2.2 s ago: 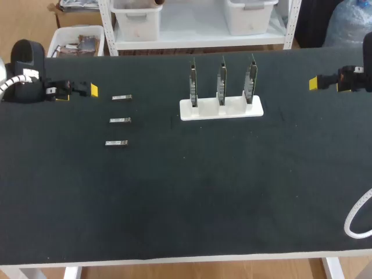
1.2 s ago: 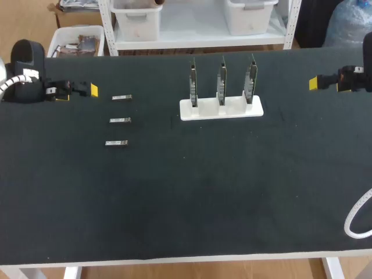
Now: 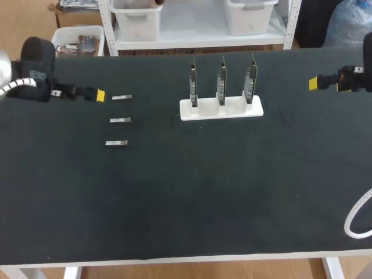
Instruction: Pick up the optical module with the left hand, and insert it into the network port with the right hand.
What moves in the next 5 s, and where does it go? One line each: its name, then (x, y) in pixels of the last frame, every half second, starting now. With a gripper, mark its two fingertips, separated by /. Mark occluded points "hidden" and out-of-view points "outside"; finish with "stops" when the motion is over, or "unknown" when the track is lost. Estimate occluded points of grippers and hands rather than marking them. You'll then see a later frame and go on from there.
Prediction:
robot's left gripper: (75, 93)/(101, 97) (77, 99)/(100, 106) (74, 91)/(97, 101) (98, 70)/(115, 94) (103, 92)/(109, 115) (105, 118)/(115, 139) (107, 107)/(118, 129) (100, 121)/(107, 146) (105, 140)/(110, 164) (117, 127)/(121, 152) (120, 124)/(123, 150)

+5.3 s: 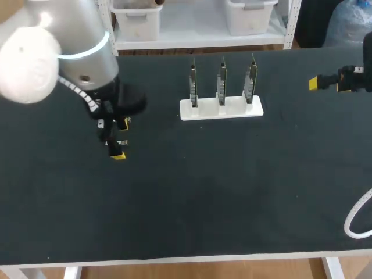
robot's left gripper: (124, 130)/(121, 157) (116, 130)/(116, 155) (110, 137)/(112, 162) (109, 136)/(111, 161) (107, 134)/(107, 160) (108, 132)/(108, 157) (108, 131)/(108, 156) (113, 137)/(112, 161) (113, 134)/(111, 158) (110, 134)/(109, 157) (110, 133)/(108, 157)

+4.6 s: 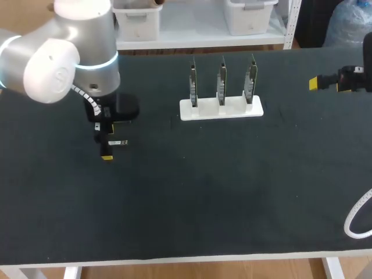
silver optical module: (116, 143) (116, 143) (116, 143) (116, 143) (116, 143) (116, 143) (117, 142) (120, 137) (121, 123) (120, 119) (118, 120)
robot's left gripper: (110, 134)/(108, 158) (109, 131)/(108, 155) (108, 131)/(106, 155) (106, 133)/(105, 156) (106, 133)/(105, 157) (105, 139)/(104, 150) (105, 143)/(105, 146) (107, 137)/(107, 141) (114, 122)/(113, 125) (107, 122)/(107, 126) (107, 123)/(106, 127)

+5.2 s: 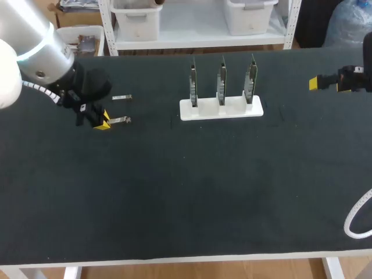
silver optical module: (117, 121) (139, 97) (150, 94) (154, 96) (154, 96) (154, 95) (154, 95) (177, 71) (185, 60) (194, 49) (195, 49)
robot's left gripper: (107, 123)/(106, 127) (125, 104)/(124, 107) (152, 98)/(152, 102) (149, 101)/(150, 105) (149, 101)/(149, 105) (149, 100)/(149, 104) (149, 100)/(149, 104) (172, 77)/(172, 81) (190, 60)/(190, 64) (192, 55)/(192, 60) (195, 55)/(194, 59)

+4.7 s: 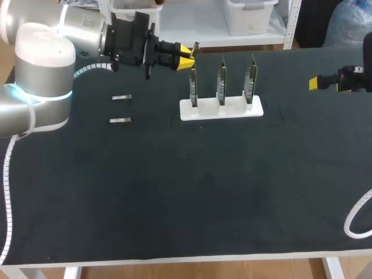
silver optical module: (194, 51) (196, 48) (196, 48) (194, 48) (195, 46) (198, 41) (197, 40) (199, 39) (200, 39) (200, 39) (200, 42)
robot's left gripper: (193, 57)/(193, 61) (195, 55)/(194, 59) (195, 55)/(194, 59) (192, 61)/(192, 65) (197, 50)/(196, 53) (199, 48)/(199, 52) (197, 54)/(197, 57) (200, 49)/(199, 53) (201, 48)/(200, 51) (201, 49)/(200, 52) (200, 54)/(200, 57)

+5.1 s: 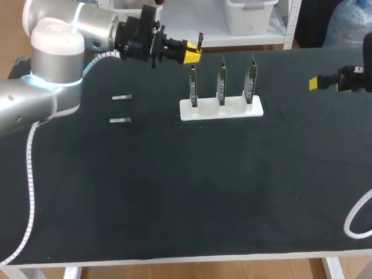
robot's right gripper: (312, 86)/(338, 88) (312, 86)/(338, 88) (300, 76)/(325, 73) (292, 69)/(314, 52) (273, 78)/(290, 57) (270, 78)/(284, 57) (271, 63)/(282, 39) (235, 46)/(236, 15) (232, 47)/(226, 20) (218, 53)/(211, 26) (210, 49)/(203, 23)

